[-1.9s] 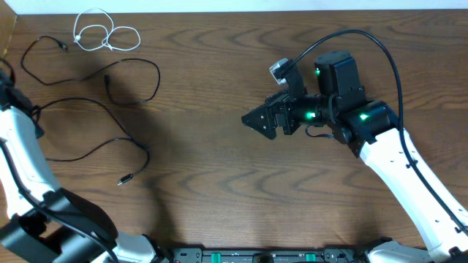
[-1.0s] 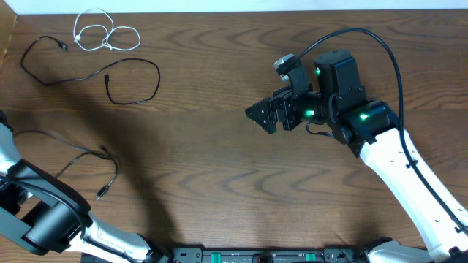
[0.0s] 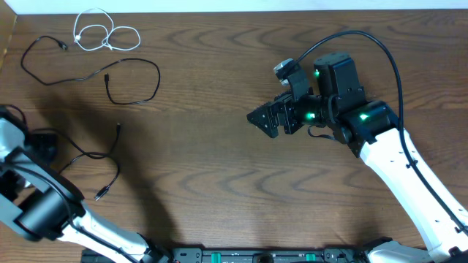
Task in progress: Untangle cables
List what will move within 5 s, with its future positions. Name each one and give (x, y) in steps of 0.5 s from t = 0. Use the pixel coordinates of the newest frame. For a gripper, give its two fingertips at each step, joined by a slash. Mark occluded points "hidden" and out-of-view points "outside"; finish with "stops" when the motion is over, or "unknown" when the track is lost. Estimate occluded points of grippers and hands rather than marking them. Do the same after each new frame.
long black USB cable: (73, 152) (68, 147) (65, 144) stops
robot's left gripper: (51, 175)/(54, 153) (59, 165)/(61, 157) (44, 156)/(47, 143) (42, 163)/(49, 131) (59, 103)/(70, 69) (161, 82)/(194, 67) (156, 126)/(197, 119) (139, 161)/(182, 156) stops
robot's right gripper: (248, 117)/(274, 102) (248, 118)/(274, 102) (248, 118)/(273, 102) (248, 118)/(274, 103) (250, 121)/(275, 107) (259, 122)/(285, 112) (264, 121)/(291, 114) (281, 129)/(312, 122) (318, 163)/(360, 154) (324, 169)/(366, 162) (324, 169)/(366, 162)

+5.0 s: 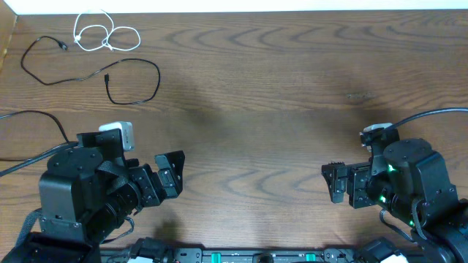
robot's right gripper: (324, 169)/(366, 162) (332, 160)/(376, 151) (342, 156)/(385, 144) (352, 156)/(395, 148) (351, 154)/(394, 147) (351, 150)/(393, 144) stops

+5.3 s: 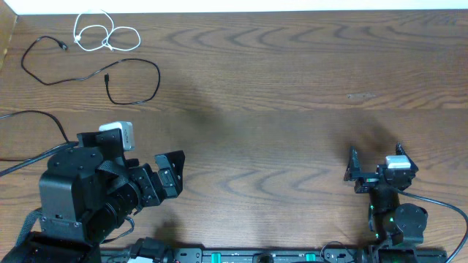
robot's left gripper: (140, 160)/(183, 155) (140, 165)/(183, 159) (139, 170)/(181, 164) (144, 157)/(186, 162) (153, 157)/(194, 175) (152, 151)/(192, 166) (144, 154)/(183, 159) (143, 149)/(181, 153) (140, 144)/(178, 146) (143, 148)/(179, 149) (140, 148)/(177, 149)

